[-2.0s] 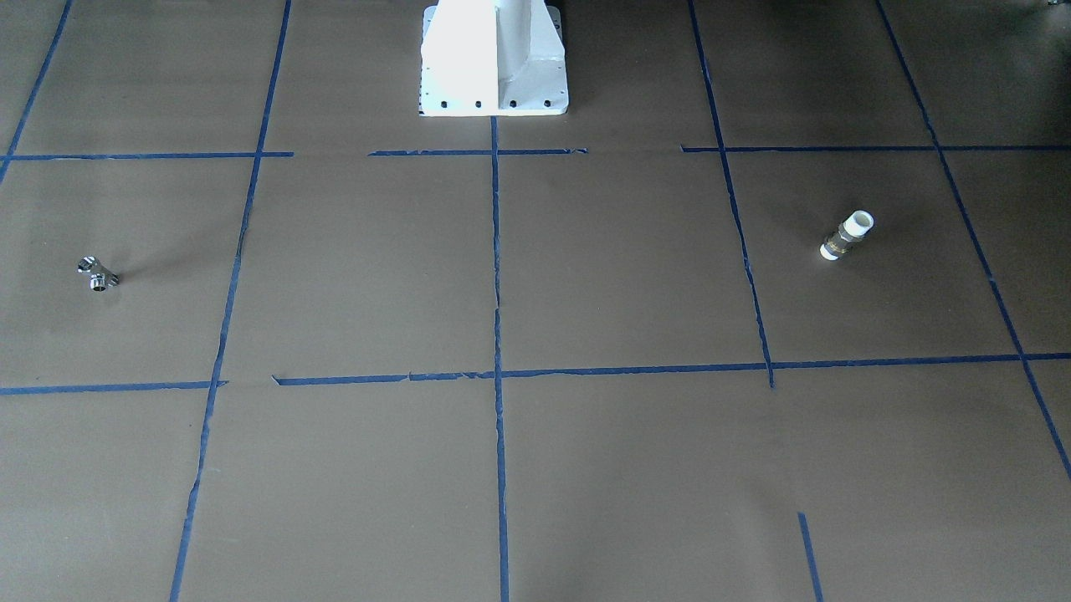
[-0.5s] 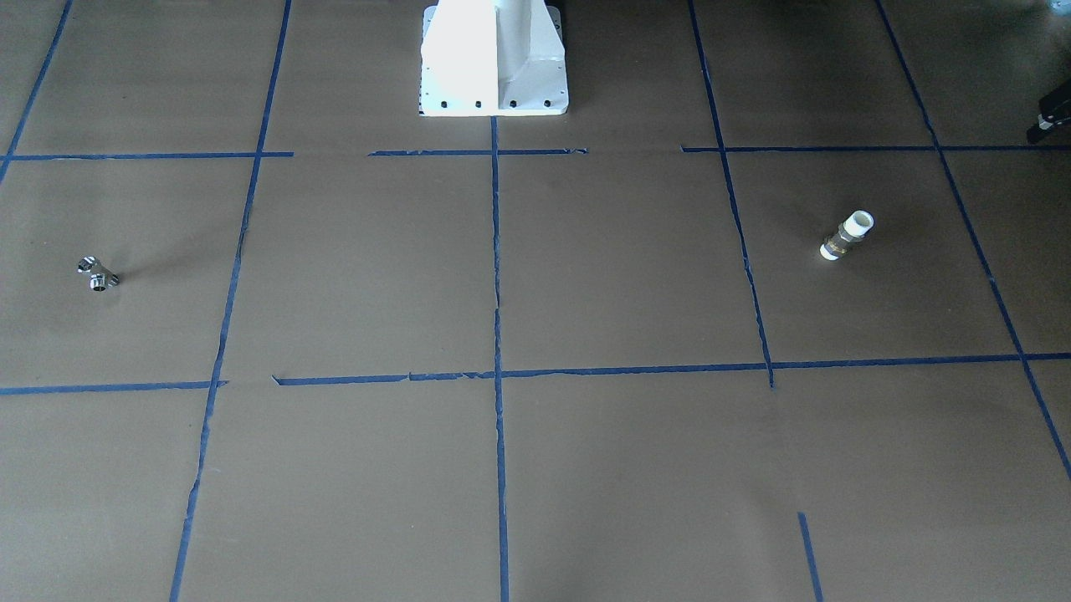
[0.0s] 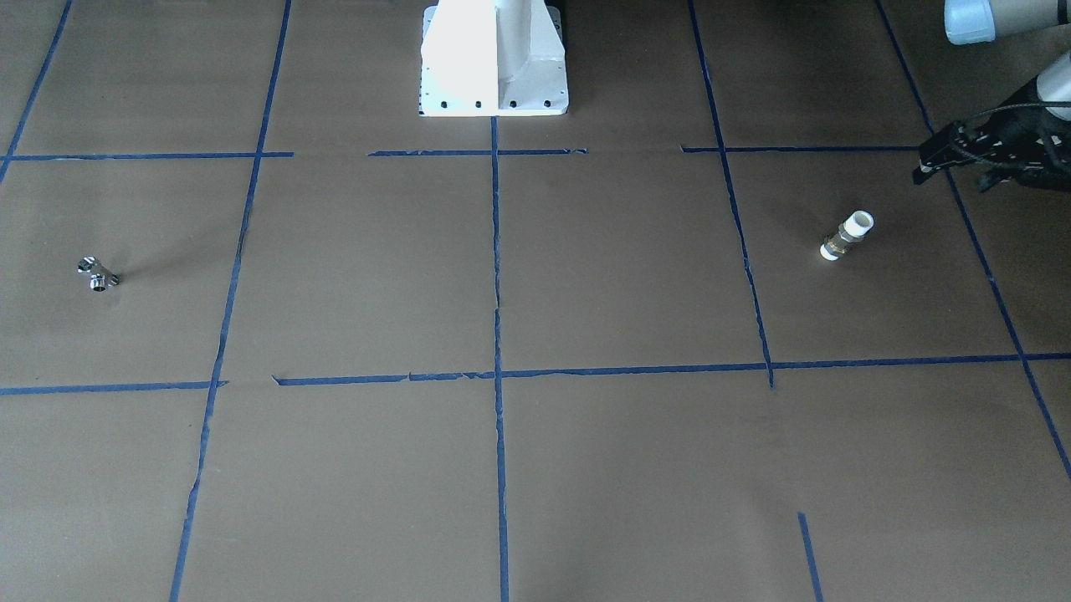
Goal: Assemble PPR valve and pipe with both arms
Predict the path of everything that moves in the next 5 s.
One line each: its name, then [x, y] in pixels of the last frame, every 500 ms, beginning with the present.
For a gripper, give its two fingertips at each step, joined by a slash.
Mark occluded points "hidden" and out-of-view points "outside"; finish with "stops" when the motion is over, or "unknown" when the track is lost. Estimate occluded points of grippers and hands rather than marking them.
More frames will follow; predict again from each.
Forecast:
white and brass pipe fitting: [847, 234] [847, 234] [847, 234] [847, 234] [847, 234] [842, 234] [797, 238] [723, 245] [642, 246] [561, 248] [495, 249]
robot's left gripper: [975, 189]/[917, 181] [913, 210]/[855, 210] [886, 222]/[829, 221] [882, 229]/[828, 228] [872, 231]/[833, 230] [863, 232]/[837, 231] [836, 236]/[810, 235] [729, 233]/[702, 232] [602, 223]/[574, 224] [526, 235]/[498, 237] [506, 242]/[478, 245]

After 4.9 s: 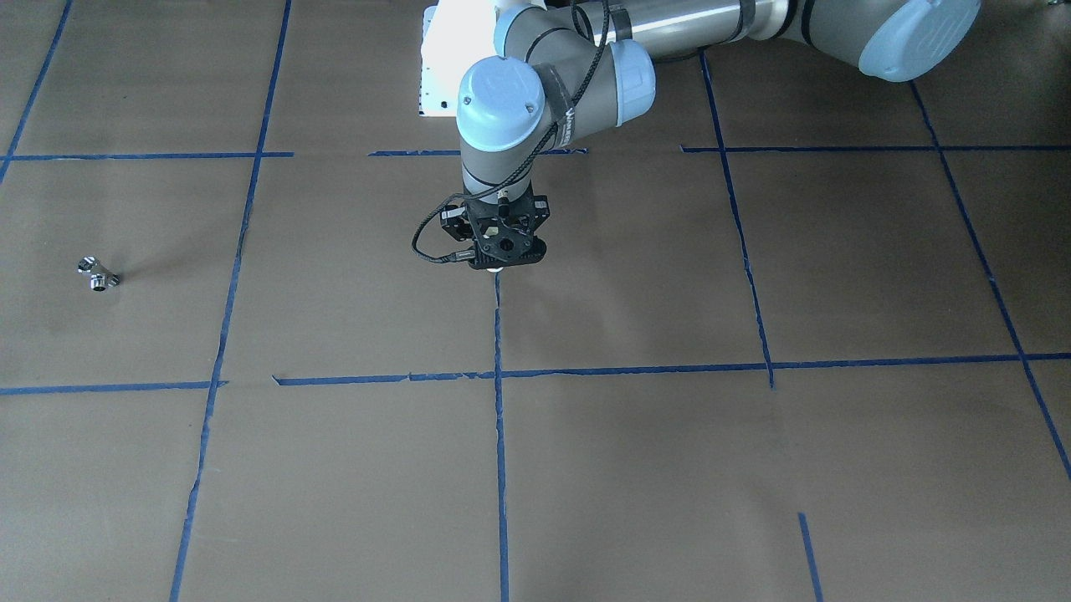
robot's left gripper: [507, 242]/[479, 244] [505, 244]/[478, 247] [503, 244]/[476, 247] [503, 246]/[476, 249] [508, 250]/[481, 252] [521, 249]/[479, 253] [527, 238]/[467, 243] [551, 207]/[490, 206] [593, 181]/[532, 177] stops
robot's right gripper: outside outside outside outside outside outside outside outside [82, 228]/[16, 241] [117, 261]/[52, 273] [123, 263]/[60, 274]

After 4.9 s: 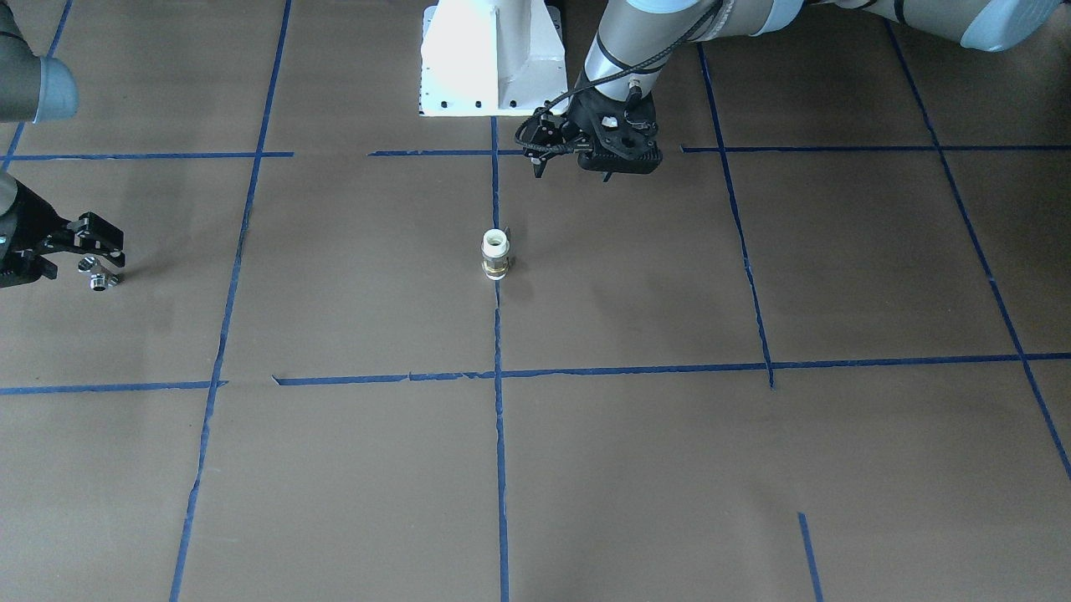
chrome valve: [99, 274] [99, 274] [99, 274] [155, 264] [245, 248] [334, 232] [394, 226] [432, 227] [469, 227] [489, 229] [490, 230]
robot's left gripper: [599, 178]/[538, 174] [599, 178]/[538, 174] [598, 178]/[538, 174] [599, 178]/[538, 174] [599, 178]/[538, 174] [614, 176]/[554, 172] [629, 177]/[571, 174] stops
robot's right gripper: [122, 263]/[59, 274] [126, 262]/[65, 273] [121, 266]/[76, 273] [110, 269]/[91, 272] [147, 259]/[128, 262] [302, 238]/[285, 238] [448, 209]/[431, 208] [491, 219]/[474, 216] [498, 223]/[481, 220] stops

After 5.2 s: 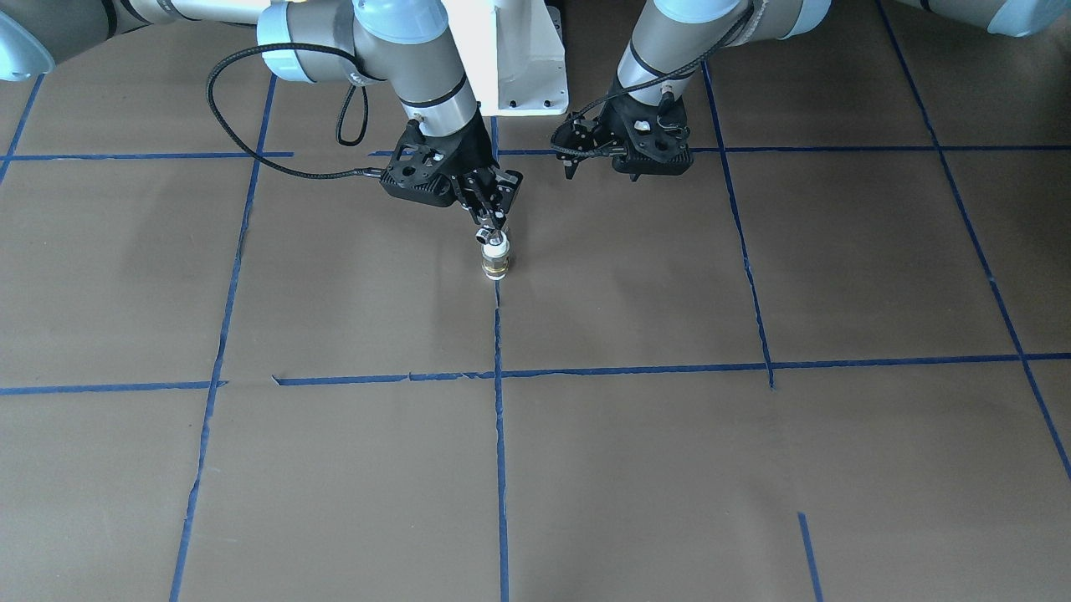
robot's left gripper: [627, 178]/[569, 176] [627, 177]/[569, 175] [628, 176]/[570, 174] [668, 177]/[609, 173] [786, 182]/[725, 175] [924, 179]/[858, 167] [1069, 164]/[999, 148] outside outside outside outside
robot's right gripper: [501, 224]/[484, 221] [514, 225]/[472, 216] [519, 219]/[467, 209] [435, 187]/[381, 180] [245, 208]/[182, 208] [36, 205]/outside outside outside outside outside outside

